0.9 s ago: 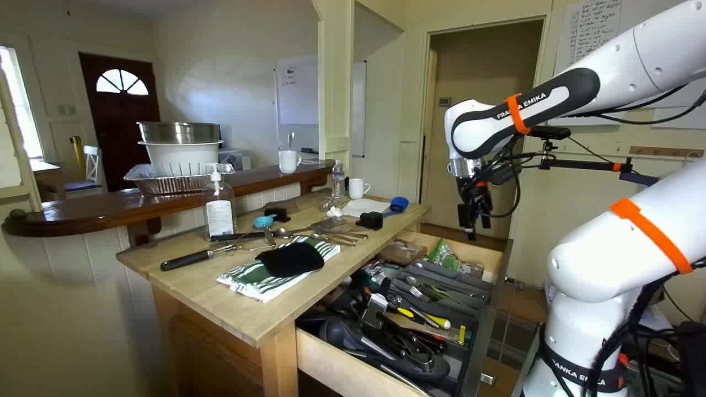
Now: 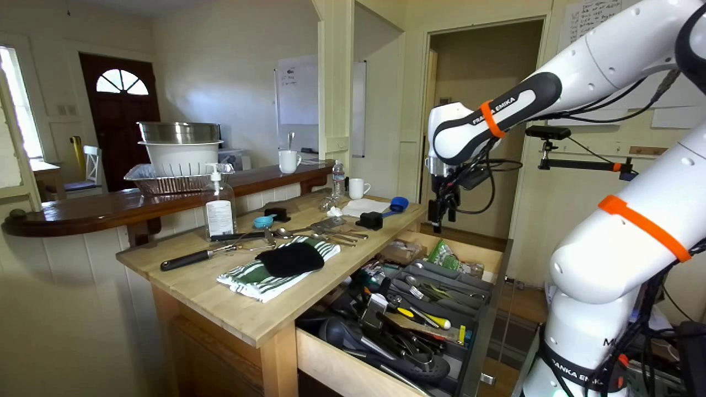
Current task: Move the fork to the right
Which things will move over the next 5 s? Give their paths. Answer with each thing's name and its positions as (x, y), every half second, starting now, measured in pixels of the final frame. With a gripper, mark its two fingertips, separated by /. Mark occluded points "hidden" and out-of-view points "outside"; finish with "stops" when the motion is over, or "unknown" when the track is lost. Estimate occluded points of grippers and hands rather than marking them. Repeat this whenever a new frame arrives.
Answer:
gripper: (452, 222)/(439, 233) (419, 217)/(405, 225) (386, 213)/(371, 220) (365, 221)/(351, 228) (355, 223)/(340, 230) (355, 222)/(340, 230) (352, 220)/(337, 228) (345, 226)/(334, 232) (338, 230)/(329, 235) (334, 233)/(329, 236) (334, 234)/(331, 236)

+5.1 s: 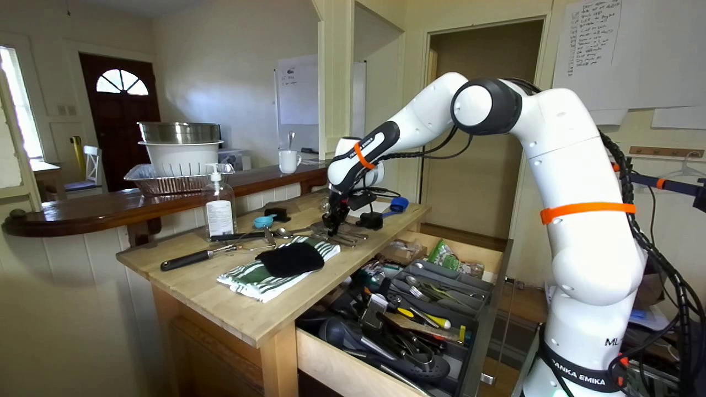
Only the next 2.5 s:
metal fork: (338, 237) (338, 235) (342, 218) (352, 220) (349, 226) (347, 229)
gripper: (334, 234)/(330, 237) (333, 235)/(331, 235) (341, 216)/(339, 217) (350, 220)/(349, 220) (347, 226)/(346, 227) (345, 221)/(339, 227)

